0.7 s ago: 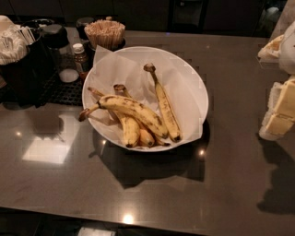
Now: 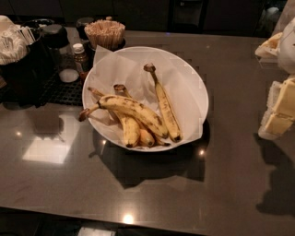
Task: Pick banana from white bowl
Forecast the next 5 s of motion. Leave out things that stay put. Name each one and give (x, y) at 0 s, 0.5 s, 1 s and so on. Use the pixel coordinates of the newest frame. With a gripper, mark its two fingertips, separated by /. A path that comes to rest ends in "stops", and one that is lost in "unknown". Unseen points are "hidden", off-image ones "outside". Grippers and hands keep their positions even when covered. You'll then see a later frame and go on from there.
robot gripper: (256, 53)/(263, 136) (229, 54)/(244, 135) (201, 55)/(224, 134) (178, 58)/(205, 132) (161, 65)/(185, 131) (143, 73)/(171, 137) (135, 78)/(164, 141) (132, 84)/(161, 144) (127, 90)/(158, 146) (124, 96)/(152, 147) (125, 99)/(146, 145)

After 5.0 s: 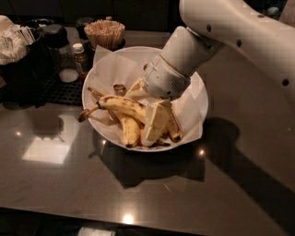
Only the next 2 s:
brown-spotted yellow banana: (130, 111) (133, 118) (139, 116) (146, 110) (158, 106)
robot gripper: (125, 99)/(146, 145) (126, 107)/(139, 137) (129, 106)/(139, 128) (136, 99)/(145, 121) (149, 92)/(158, 118)

